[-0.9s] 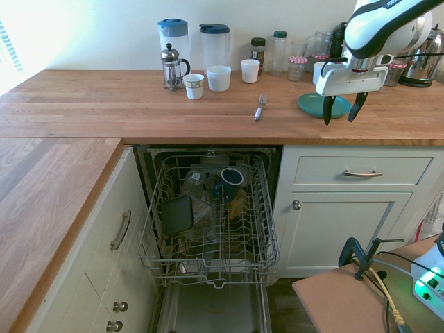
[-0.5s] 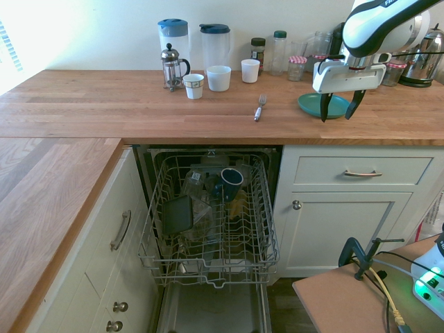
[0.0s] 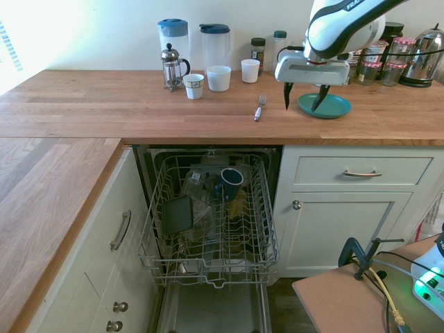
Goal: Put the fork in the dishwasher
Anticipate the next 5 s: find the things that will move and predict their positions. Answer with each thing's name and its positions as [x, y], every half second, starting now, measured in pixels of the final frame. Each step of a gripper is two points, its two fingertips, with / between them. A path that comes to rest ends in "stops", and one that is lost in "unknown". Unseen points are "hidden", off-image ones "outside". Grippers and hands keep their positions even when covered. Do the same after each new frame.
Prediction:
fork with white handle: [260, 108] [260, 108] [260, 108] [260, 108] [260, 108] [260, 108] [260, 107] [267, 104] [271, 106] [263, 119] [255, 143]
robot gripper: [287, 110]/[312, 111] [256, 102]/[280, 105] [251, 103]/[273, 105] [249, 105]/[271, 107] [249, 107]/[269, 109] [252, 108]/[265, 110] [255, 108]/[263, 109] [264, 104]/[268, 105] [269, 104]/[273, 105] [261, 118]/[264, 118] [252, 141]/[257, 141]

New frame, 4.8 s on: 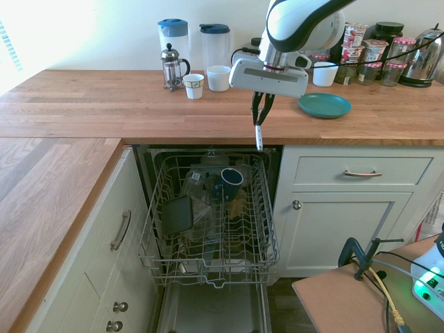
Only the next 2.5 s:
fork with white handle: [258, 127] [251, 167] [244, 205] [241, 223] [240, 229] [236, 236]
robot gripper: [255, 126]/[259, 126] [248, 165]/[252, 165] [242, 202]/[246, 202] [239, 218]/[243, 218] [238, 224]/[243, 224] [233, 218]/[247, 219]

